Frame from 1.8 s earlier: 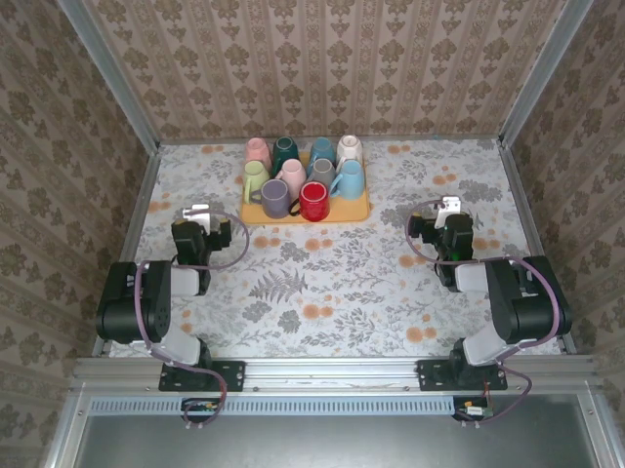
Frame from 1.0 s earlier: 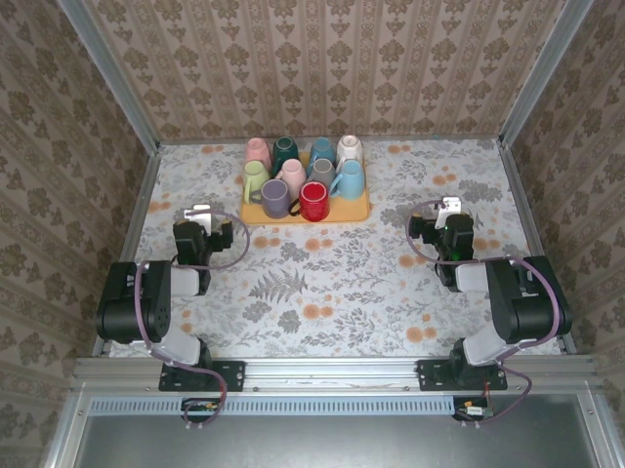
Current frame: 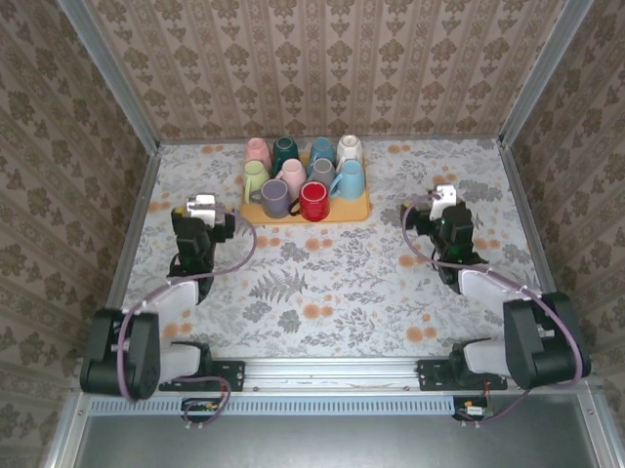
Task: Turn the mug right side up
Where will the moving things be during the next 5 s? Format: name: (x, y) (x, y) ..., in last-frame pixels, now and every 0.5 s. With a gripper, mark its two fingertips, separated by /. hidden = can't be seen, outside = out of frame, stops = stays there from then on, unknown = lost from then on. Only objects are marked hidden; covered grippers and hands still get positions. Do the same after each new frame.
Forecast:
orange tray: (305, 187) (305, 187) (305, 187) (305, 187) (305, 187) (305, 187) (305, 189) (307, 194) (309, 199) (313, 207) (316, 214)
red mug: (313, 201) (313, 201) (313, 201) (313, 201) (313, 201) (313, 201) (314, 203) (317, 208) (319, 213) (322, 221) (326, 229)
purple mug: (274, 198) (274, 198) (274, 198) (274, 198) (274, 198) (274, 198) (275, 200) (277, 206) (279, 211) (282, 219) (286, 226)
salmon pink mug: (258, 154) (258, 154) (258, 154) (258, 154) (258, 154) (258, 154) (258, 156) (259, 161) (259, 166) (263, 172) (266, 178)
dark green mug: (284, 154) (284, 154) (284, 154) (284, 154) (284, 154) (284, 154) (285, 156) (286, 160) (287, 164) (292, 171) (295, 178)
teal blue mug: (321, 154) (321, 154) (321, 154) (321, 154) (321, 154) (321, 154) (322, 156) (323, 160) (324, 163) (329, 171) (333, 178)
white mug: (349, 152) (349, 152) (349, 152) (349, 152) (349, 152) (349, 152) (349, 154) (351, 157) (353, 161) (358, 169) (362, 176)
light green mug: (256, 179) (256, 179) (256, 179) (256, 179) (256, 179) (256, 179) (256, 181) (258, 186) (259, 191) (263, 198) (266, 205)
pale pink mug: (292, 177) (292, 177) (292, 177) (292, 177) (292, 177) (292, 177) (293, 179) (295, 184) (297, 188) (300, 196) (304, 203)
gray mug: (321, 175) (321, 175) (321, 175) (321, 175) (321, 175) (321, 175) (322, 177) (324, 181) (326, 186) (330, 193) (334, 202)
light blue mug: (349, 179) (349, 179) (349, 179) (349, 179) (349, 179) (349, 179) (350, 181) (352, 185) (354, 190) (358, 198) (363, 206)
robot's left gripper: (186, 208)/(223, 208) (209, 196)/(251, 200) (217, 224)/(237, 215) (236, 217)/(236, 217) (235, 200)/(243, 196) (250, 200)/(250, 200) (247, 215)/(247, 215) (248, 218)/(248, 217) (252, 226)/(253, 225) (257, 240)/(257, 240) (262, 256)/(262, 255)
robot's right gripper: (409, 204)/(444, 201) (365, 191)/(405, 181) (371, 220)/(390, 220) (375, 223)/(375, 223) (364, 214)/(374, 219) (363, 206)/(363, 206) (362, 210)/(362, 210) (367, 213)/(367, 213) (374, 222)/(374, 222) (380, 234)/(380, 234) (388, 249)/(389, 249)

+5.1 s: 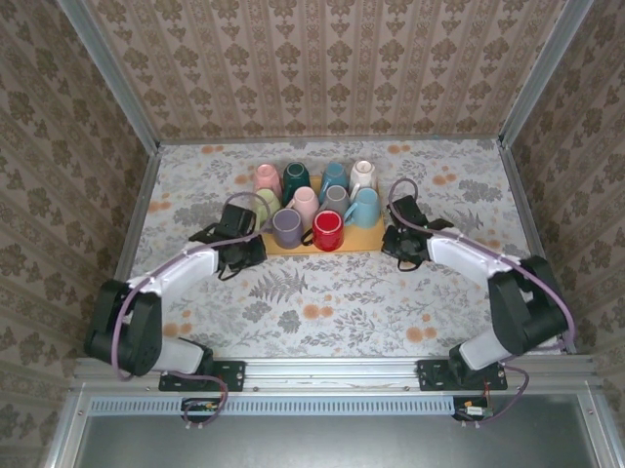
red mug: (327, 230) (327, 230) (329, 230) (330, 230) (333, 231) (334, 231) (334, 231) (334, 225) (330, 197) (327, 173) (334, 168)
robot's left gripper: (258, 256)/(260, 255) (297, 233)/(306, 240) (306, 231)/(316, 239) (314, 229)/(322, 237) (317, 232)/(323, 237) (311, 236)/(319, 243) (317, 236)/(322, 240) (318, 238)/(320, 239) (313, 215)/(315, 216) (334, 198)/(335, 198) (332, 194)/(332, 195)
robot's right gripper: (389, 247)/(394, 249) (378, 226)/(397, 226) (379, 230)/(397, 226) (377, 233)/(396, 229) (377, 234)/(395, 230) (377, 235)/(395, 231) (378, 236)/(395, 232) (381, 235)/(397, 231) (380, 230)/(393, 227) (355, 202)/(363, 206) (353, 189)/(354, 194)

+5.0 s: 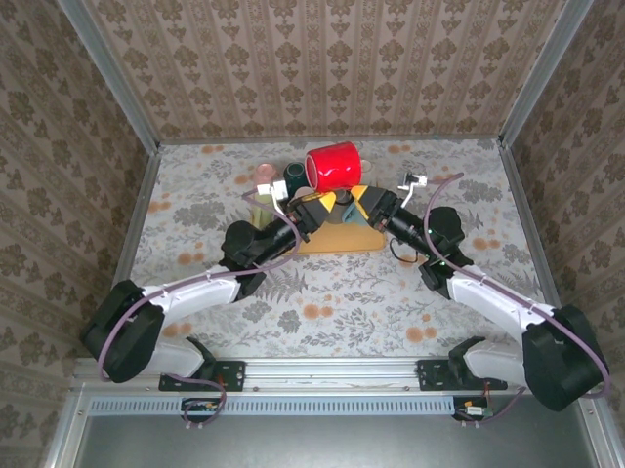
red mug: (334, 168) (332, 166) (336, 168) (348, 191) (362, 244) (392, 257) stops
robot's left gripper: (332, 194)/(333, 195) (329, 191)/(330, 192) (332, 193)/(332, 194) (318, 208)/(324, 214) (282, 220)/(298, 230) (271, 232)/(288, 244) (270, 233)/(287, 244) (272, 236)/(289, 246) (266, 226)/(286, 231) (271, 236)/(292, 238) (270, 229)/(294, 232)
robot's right gripper: (353, 189)/(354, 195) (343, 186)/(341, 190) (345, 191)/(344, 192) (364, 205)/(366, 205) (377, 258)/(382, 256) (400, 274)/(404, 273) (400, 269)/(406, 269) (395, 265)/(412, 264) (370, 261)/(387, 257) (361, 268)/(379, 260) (363, 272)/(380, 261)

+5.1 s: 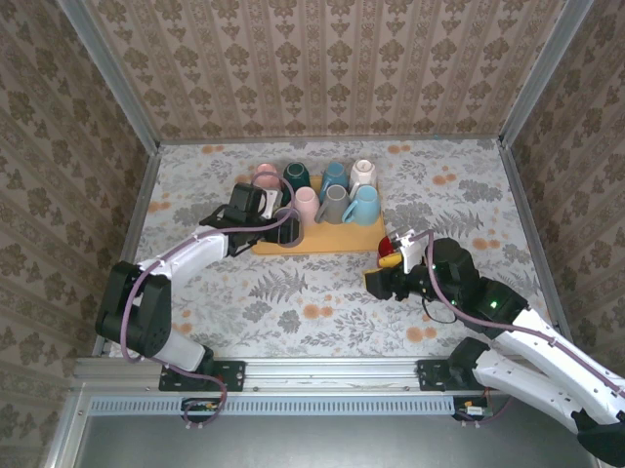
purple mug: (287, 227) (288, 228) (303, 233) (313, 233) stops
robot's left gripper: (271, 226)/(295, 229) (269, 222)/(293, 224) (287, 229)/(308, 232) (300, 233)/(314, 236) (297, 232)/(316, 237) (285, 233)/(304, 235) (298, 241)/(315, 244) (290, 243)/(308, 244) (292, 240)/(309, 239) (293, 232)/(310, 231) (288, 235)/(308, 241)

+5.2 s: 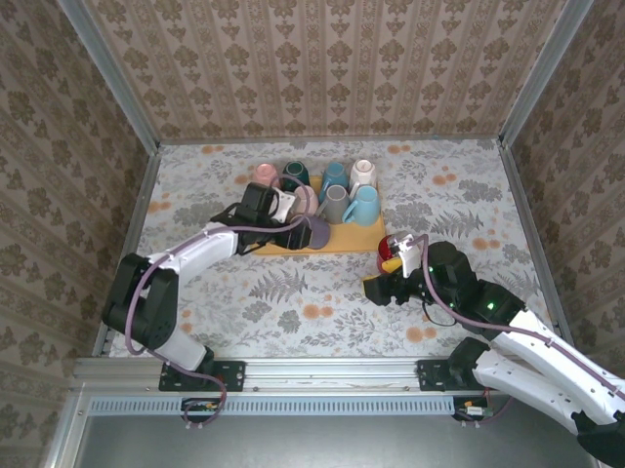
purple mug: (311, 232) (320, 231) (328, 230) (332, 230) (334, 231) (334, 231) (334, 231) (335, 231) (332, 228) (327, 222) (329, 181)
robot's left gripper: (288, 230)/(308, 236) (304, 222)/(323, 231) (292, 219)/(305, 223) (298, 216)/(307, 218) (302, 218)/(313, 220) (309, 232)/(321, 235) (313, 229)/(327, 236) (319, 238)/(333, 245) (325, 240)/(328, 241) (316, 234)/(318, 235) (325, 202)/(326, 202)
robot's right gripper: (362, 280)/(382, 266) (363, 280)/(383, 266) (365, 280)/(384, 267) (366, 281)/(385, 269) (366, 282)/(384, 270) (367, 282)/(385, 269) (368, 280)/(387, 268) (371, 279)/(390, 267) (371, 279)/(391, 267) (376, 273)/(397, 264) (355, 236)/(368, 233)

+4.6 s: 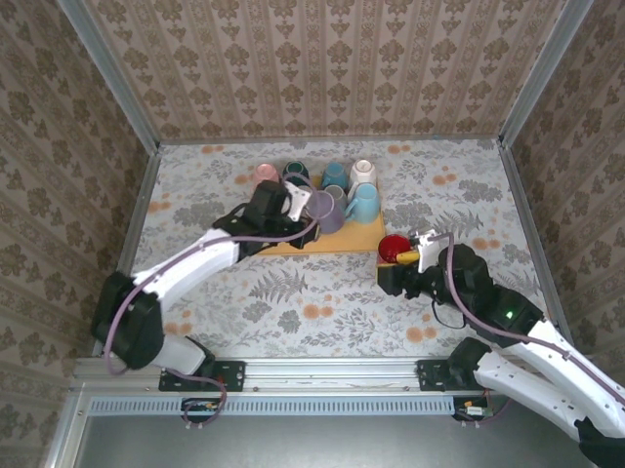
purple mug: (324, 213) (330, 174) (321, 155) (330, 162) (338, 169) (350, 177) (334, 226) (341, 248) hidden hidden hidden
robot's left gripper: (314, 228)/(316, 229) (328, 196)/(328, 196) (321, 182)/(321, 182) (326, 188)/(326, 188) (334, 196)/(333, 197) (332, 206)/(331, 212) (265, 205)/(286, 209) (246, 228)/(271, 237) (248, 227)/(273, 238) stops
robot's right gripper: (377, 267)/(397, 258) (351, 222)/(361, 222) (351, 185)/(353, 190) (341, 184)/(340, 185) (344, 194)/(344, 193) (359, 202)/(360, 202) (344, 246)/(347, 244) (354, 271)/(357, 269) (357, 274)/(360, 273) (363, 283)/(366, 282) (365, 278)/(368, 277)

